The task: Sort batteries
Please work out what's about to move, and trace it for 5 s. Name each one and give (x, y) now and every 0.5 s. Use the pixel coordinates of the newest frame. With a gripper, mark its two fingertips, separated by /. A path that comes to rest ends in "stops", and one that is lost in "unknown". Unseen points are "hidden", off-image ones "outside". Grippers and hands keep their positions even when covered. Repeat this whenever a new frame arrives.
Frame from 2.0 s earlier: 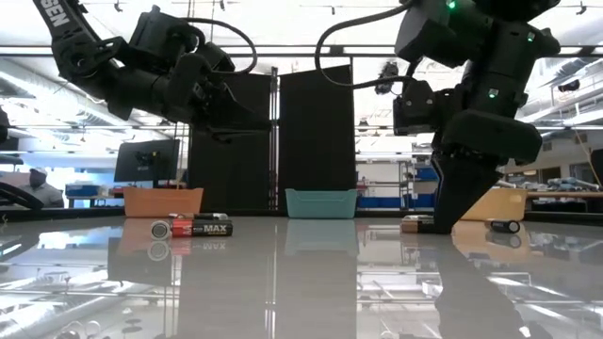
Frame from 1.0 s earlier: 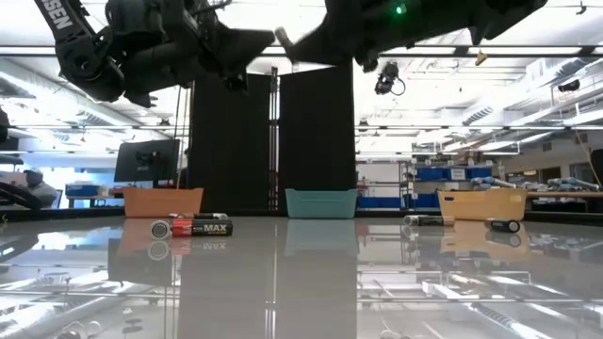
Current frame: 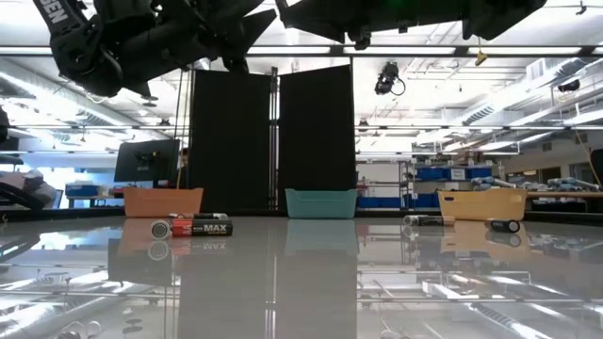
black and copper battery: (284, 13) (284, 13) (284, 13) (284, 14) (284, 15) (290, 20) (302, 35) (266, 92) (238, 131) hidden hidden
robot's left gripper: (275, 12)/outside (286, 8)/outside (284, 1)/outside (283, 1)/outside (284, 1)/outside outside (303, 26)/(301, 22) (282, 89)/(282, 87) (216, 142)/(217, 142) (173, 170)/(174, 171) (166, 201)/(167, 202)
robot's right gripper: (283, 17)/(286, 20) (283, 20)/(286, 22) (283, 22)/(286, 24) (282, 22)/(286, 27) (282, 24)/(288, 30) (286, 41)/(293, 45) (306, 95)/(313, 94) (316, 137)/(318, 137) (334, 163)/(335, 163) (339, 171)/(339, 170) (339, 171)/(339, 171)

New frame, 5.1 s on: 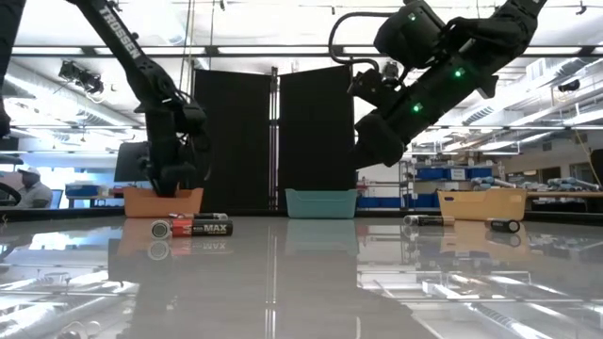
robot's left gripper: (167, 205)/(168, 206) (167, 211)/(169, 212) (172, 190)/(176, 192) (204, 160)/(204, 160) (216, 141)/(216, 140) (206, 131)/(206, 131) (178, 156)/(177, 154) (172, 196)/(164, 199) (175, 210)/(165, 216) (175, 218)/(162, 223) (156, 223)/(150, 225)

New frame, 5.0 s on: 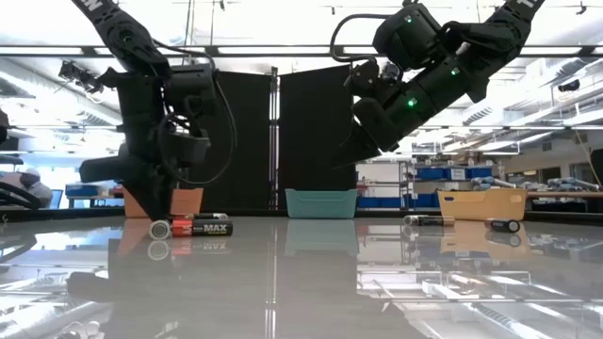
red and black battery: (174, 218) (206, 206) (268, 146) (270, 81) (281, 66) (285, 61) (289, 61) (289, 61) (287, 59) (289, 59) (290, 68)
robot's left gripper: (156, 223)/(150, 225) (170, 214)/(166, 214) (269, 149)/(268, 147) (272, 97)/(271, 94) (282, 83)/(281, 80) (292, 74)/(292, 70) (294, 71)/(293, 68) (293, 71)/(293, 68) (293, 73)/(293, 69) (293, 74)/(293, 71) (293, 83)/(293, 80)
robot's right gripper: (328, 166)/(328, 166) (327, 167)/(328, 167) (304, 127)/(304, 128) (288, 58)/(290, 65) (285, 49)/(290, 64) (284, 36)/(288, 52) (284, 42)/(289, 55) (285, 47)/(289, 59) (282, 54)/(284, 58) stops

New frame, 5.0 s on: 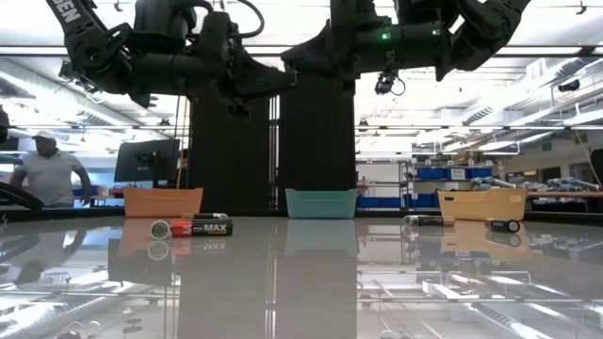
red and black battery: (290, 68) (291, 76) (297, 96) (318, 116) hidden hidden hidden hidden hidden hidden hidden
robot's left gripper: (293, 83)/(293, 80) (293, 87)/(293, 82) (288, 113)/(290, 104) (287, 115)/(288, 108) (287, 115)/(288, 108) (287, 115)/(288, 108) (287, 115)/(288, 108) (285, 122)/(286, 116) (285, 122)/(287, 116) (284, 126)/(285, 121) (283, 130)/(284, 125)
robot's right gripper: (282, 58)/(284, 62) (285, 65)/(287, 69) (285, 81)/(287, 82) (313, 127)/(315, 128) (318, 182)/(319, 182) (319, 209)/(320, 209) (319, 197)/(322, 196) (342, 148)/(342, 148) (412, 165)/(412, 165) (441, 186)/(440, 188) (442, 219)/(440, 217)

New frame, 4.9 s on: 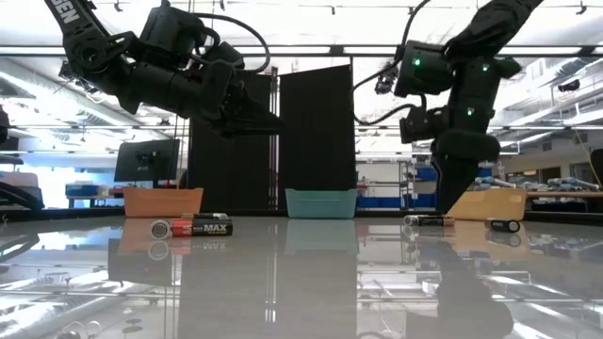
black and copper battery: (436, 220) (438, 220) (392, 154) (313, 42) (314, 39) (314, 40) (312, 42) (312, 34) (313, 32) (314, 37) (287, 66)
robot's left gripper: (283, 129)/(284, 124) (282, 132)/(283, 127) (290, 115)/(291, 108) (304, 60)/(300, 51) (310, 37)/(303, 22) (312, 35)/(306, 20) (321, 19)/(313, 4) (317, 23)/(311, 8) (320, 16)/(318, 11) (320, 19)/(318, 15) (299, 50)/(298, 47)
robot's right gripper: (443, 213)/(441, 211) (444, 229)/(443, 228) (389, 175)/(389, 176) (312, 47)/(313, 50) (312, 44)/(312, 47) (312, 46)/(312, 49) (312, 49)/(313, 52) (310, 38)/(311, 40) (310, 36)/(311, 39) (311, 40)/(313, 46) (330, 70)/(335, 73)

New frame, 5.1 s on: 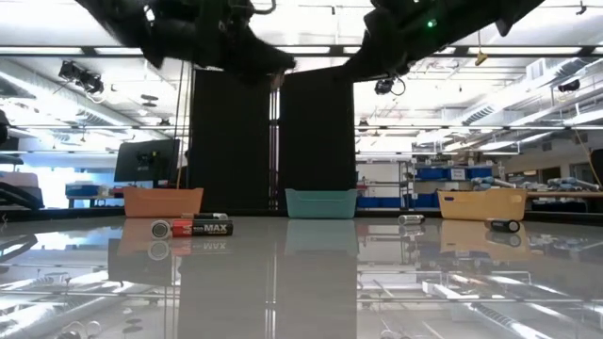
black and copper battery: (281, 73) (210, 133) (173, 165) hidden hidden hidden hidden hidden hidden hidden hidden
robot's left gripper: (292, 63)/(291, 60) (222, 135)/(222, 135) (178, 177)/(179, 178) (168, 204)/(170, 205) (168, 207)/(170, 209) (183, 177)/(185, 179) (209, 123)/(209, 123) (187, 134)/(184, 133) (183, 188)/(160, 182) (179, 211)/(146, 204) (176, 221)/(143, 215)
robot's right gripper: (334, 79)/(338, 80) (357, 121)/(358, 121) (361, 127)/(361, 127) stops

